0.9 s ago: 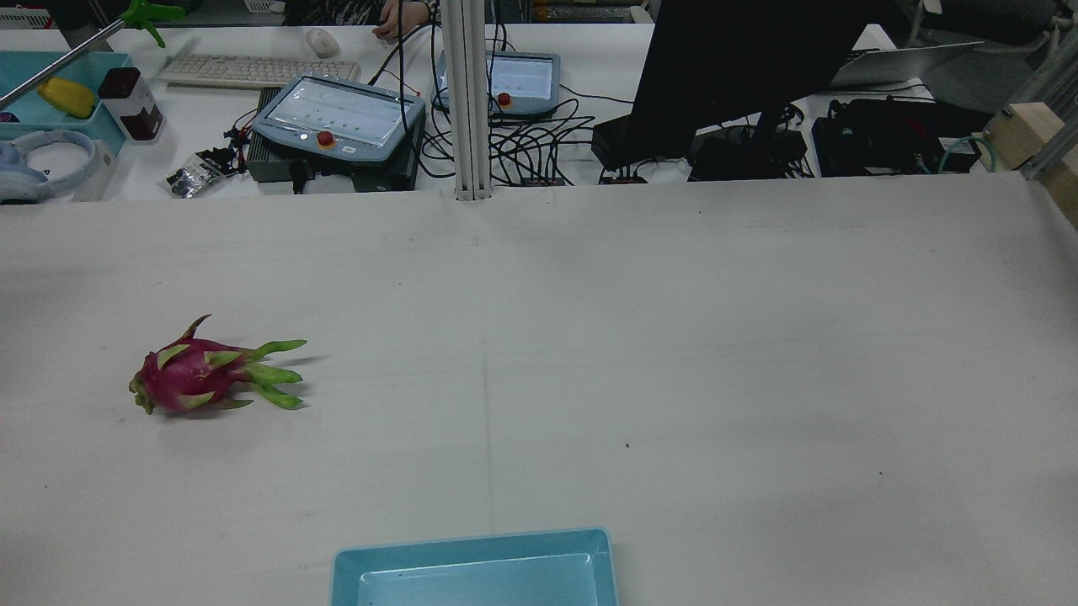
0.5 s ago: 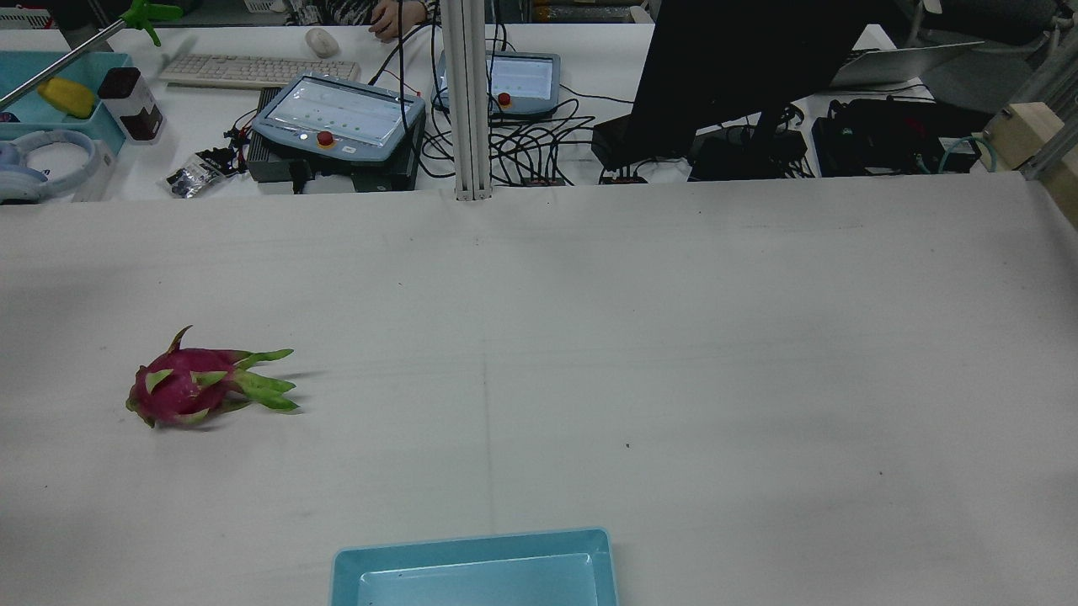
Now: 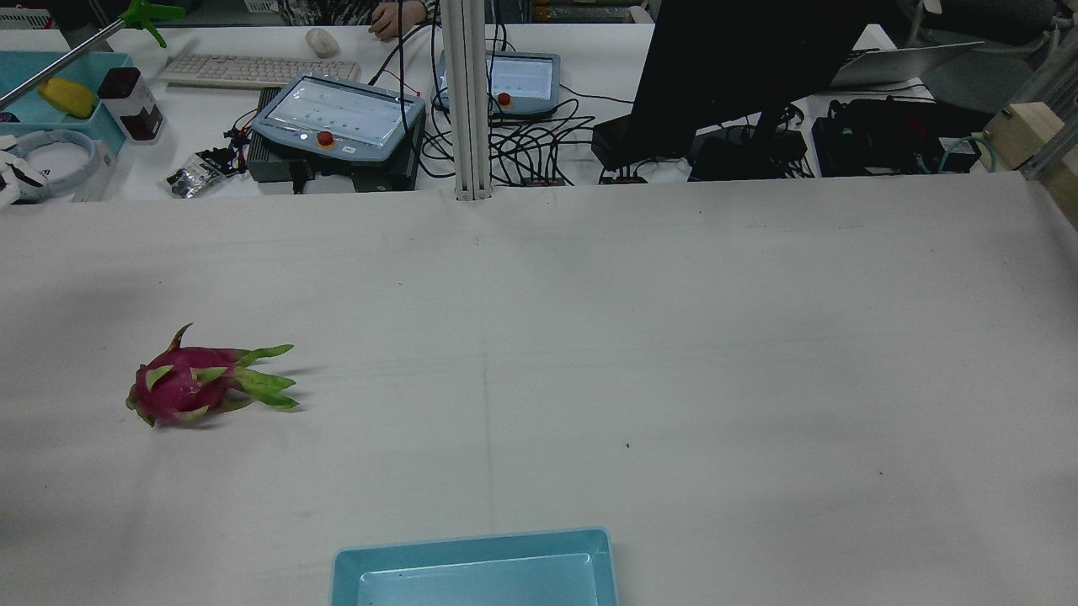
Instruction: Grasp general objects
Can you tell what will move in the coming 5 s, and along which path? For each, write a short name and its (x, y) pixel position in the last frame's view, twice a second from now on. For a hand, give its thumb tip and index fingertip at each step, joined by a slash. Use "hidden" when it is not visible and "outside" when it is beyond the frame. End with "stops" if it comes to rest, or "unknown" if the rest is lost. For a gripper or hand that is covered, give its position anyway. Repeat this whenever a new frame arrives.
pink dragon fruit: (199, 382) (199, 382) (199, 382) (199, 382) (198, 383) (191, 389) (196, 385) (239, 353) (281, 321) (316, 341) (413, 555)
five-fingered robot hand: outside (104, 416)/(227, 305) (114, 427)/(232, 316) (128, 446)/(240, 334) (141, 463)/(246, 351) (136, 463)/(228, 362) (141, 453)/(228, 362) (171, 417)/(277, 329) (201, 381)/(325, 297) (224, 395)/(363, 316) (301, 587)/(445, 539)

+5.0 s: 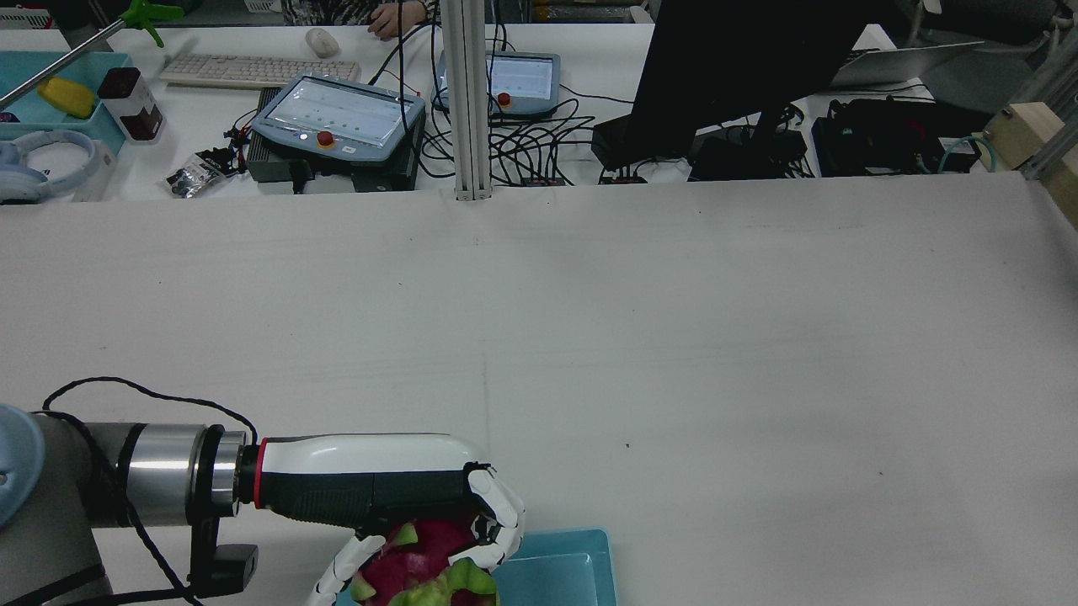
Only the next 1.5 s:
pink dragon fruit: (423, 576) hidden hidden (455, 598)
five-fingered robot hand: (308, 604)/(453, 561) (376, 600)/(546, 596) (324, 526)/(485, 477) (273, 453)/(424, 360)

